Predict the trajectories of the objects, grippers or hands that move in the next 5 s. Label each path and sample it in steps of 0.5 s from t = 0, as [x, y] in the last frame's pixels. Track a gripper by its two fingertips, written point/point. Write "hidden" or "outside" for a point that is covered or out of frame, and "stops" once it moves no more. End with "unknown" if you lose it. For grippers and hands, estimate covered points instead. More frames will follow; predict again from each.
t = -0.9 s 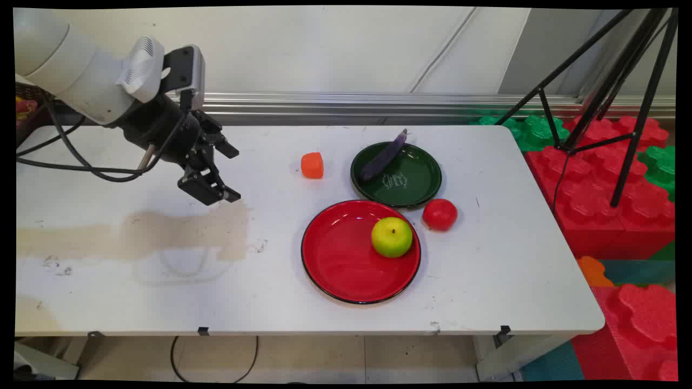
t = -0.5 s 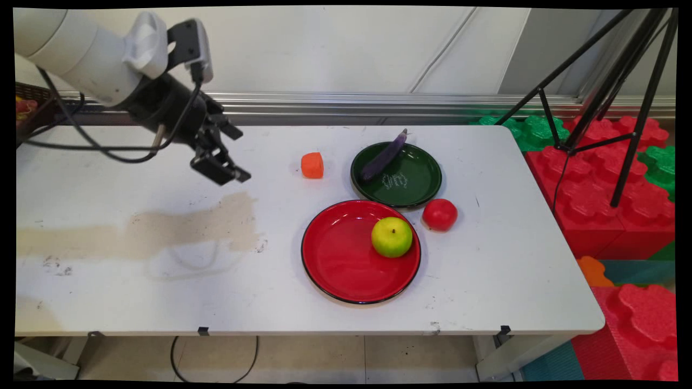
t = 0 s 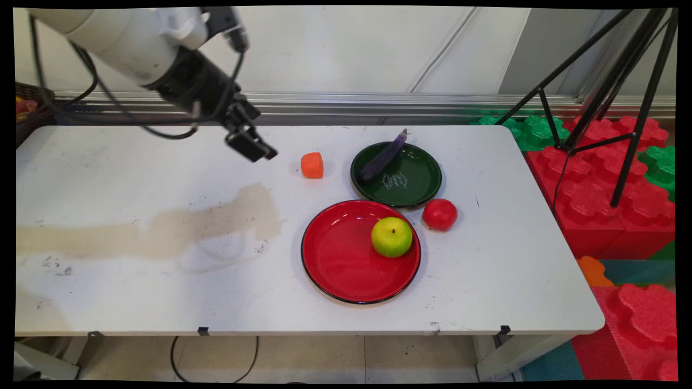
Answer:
purple eggplant: [383, 159] [383, 159] [383, 159] [383, 159] [383, 159] [383, 159] [387, 158] [384, 147] [373, 130] [339, 119] [291, 130]
black two-finger gripper: [275, 155]/[258, 113] [314, 139]/[297, 112] [346, 138]/[330, 116] [369, 144]/[355, 127] [388, 159]/[373, 144] [396, 170]/[377, 153] [395, 168]/[383, 154] [395, 155]/[382, 142] [384, 139]/[371, 126] [350, 129]/[337, 115] [301, 139]/[289, 124]

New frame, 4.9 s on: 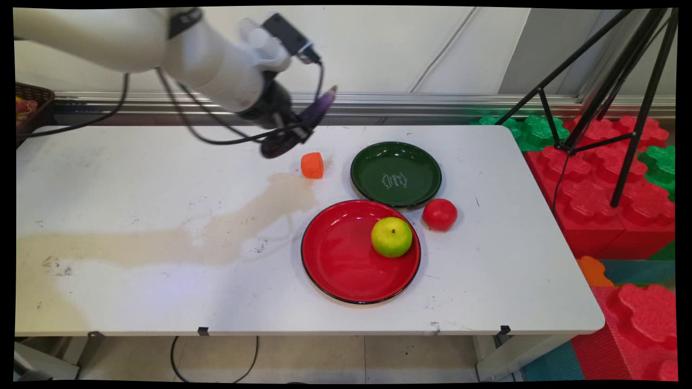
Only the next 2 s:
purple eggplant: [296, 128] [260, 150] [241, 178] [242, 200] [248, 219]
black two-finger gripper: [306, 136]/[294, 121] [269, 158]/[259, 143] [251, 188]/[241, 172] [251, 210]/[241, 194] [258, 230]/[247, 214]

